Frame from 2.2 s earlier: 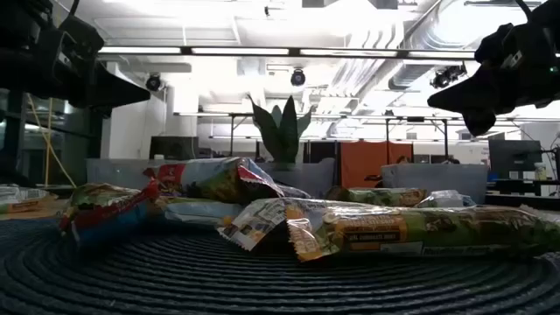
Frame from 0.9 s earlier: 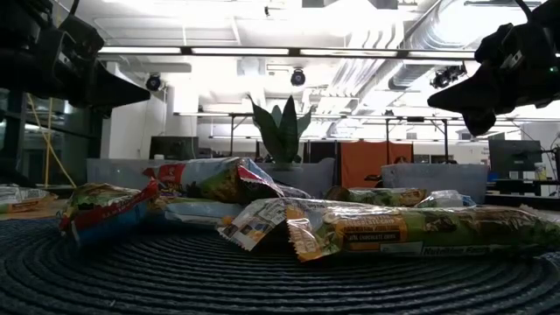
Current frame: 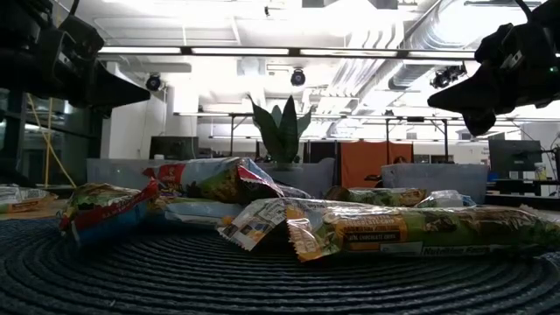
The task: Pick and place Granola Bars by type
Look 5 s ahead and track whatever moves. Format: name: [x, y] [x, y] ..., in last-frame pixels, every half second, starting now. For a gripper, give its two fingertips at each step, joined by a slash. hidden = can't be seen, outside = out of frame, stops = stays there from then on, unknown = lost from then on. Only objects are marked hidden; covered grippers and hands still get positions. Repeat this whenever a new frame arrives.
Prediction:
robot's right gripper: [429, 104]/[429, 104] [429, 104]/[429, 104] [425, 92]/[425, 92] [424, 72]/[424, 72] [410, 20]/[410, 20] outside outside [363, 34]/[351, 48] [369, 94]/[351, 109] [385, 150]/[358, 157] [395, 194]/[365, 189]

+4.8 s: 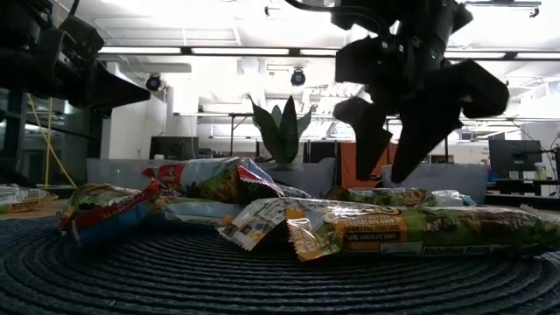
green granola bar: [376, 198] [376, 198] [378, 198] [379, 198] [379, 198] [377, 182] [370, 109] [367, 30] [378, 18] [380, 15] [372, 45]
robot's right gripper: [390, 185]/[360, 181] [400, 205]/[369, 199] [398, 210]/[368, 203] [392, 223]/[365, 216] [389, 222]/[374, 219] [386, 214]/[382, 214] [364, 109]/[361, 114] outside outside outside/[338, 2] [362, 54]/[363, 55]

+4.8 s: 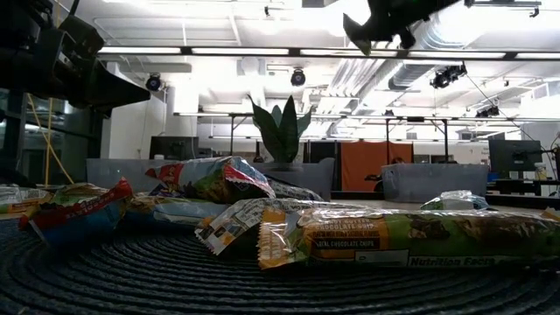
green granola bar: [359, 35] [391, 60] [418, 102] [425, 127] [431, 152] [427, 173] [424, 184] [424, 189] [424, 194] stops
robot's right gripper: [350, 38]/[352, 40] [388, 66]/[390, 66] [418, 108]/[418, 107] [430, 140]/[429, 139] [438, 155]/[437, 155] [427, 173]/[426, 172] [430, 181]/[429, 178] [423, 161]/[423, 157] [376, 103]/[380, 109] [337, 47]/[336, 59] outside

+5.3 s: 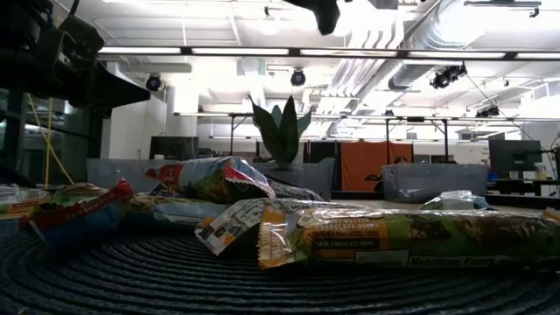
light blue granola bar: [456, 205] [456, 205] [456, 205] [455, 205] [451, 205] [446, 206] [441, 205] [442, 203] [439, 203] [415, 167] [387, 101]
robot's right gripper: outside [296, 24]/[288, 43] [378, 69]/[351, 80] [436, 110]/[393, 107] [495, 151]/[438, 142] [463, 216]/[409, 196] [494, 224]/[431, 209] [472, 233]/[423, 223] [475, 250]/[435, 241] [456, 217]/[433, 215] [353, 74]/[346, 86]

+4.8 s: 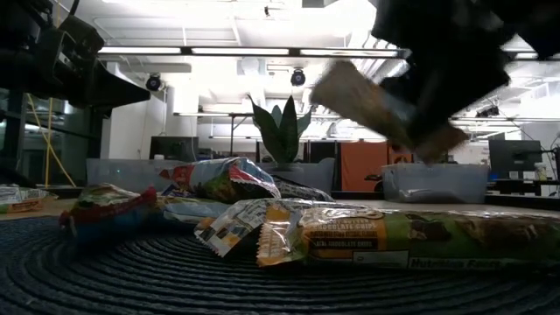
light blue granola bar: [388, 114] [386, 82] [384, 50] [382, 18] [390, 37] [399, 56] [410, 89] [420, 121] [425, 143] [420, 158] [416, 173]
robot's right gripper: [406, 138]/[392, 144] outside/[298, 10] outside outside [381, 44]/[384, 48] [399, 66]/[403, 67] [414, 89]/[415, 88] [434, 124]/[432, 122] [441, 142]/[439, 141] [428, 157]/[427, 157] [424, 165]/[423, 164]

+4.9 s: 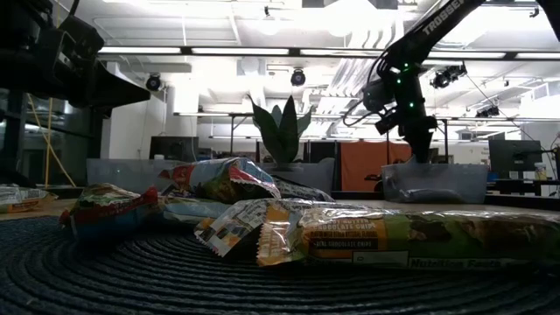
light blue granola bar: [415, 171] [422, 181] [429, 190] [431, 193] stops
robot's right gripper: [424, 165]/[423, 164] [433, 163]/[432, 162] [432, 163]/[431, 163] [434, 163]/[432, 162] [432, 159]/[430, 156] [392, 123]/[392, 127] [373, 71]/[370, 88] outside/[328, 19] outside outside outside

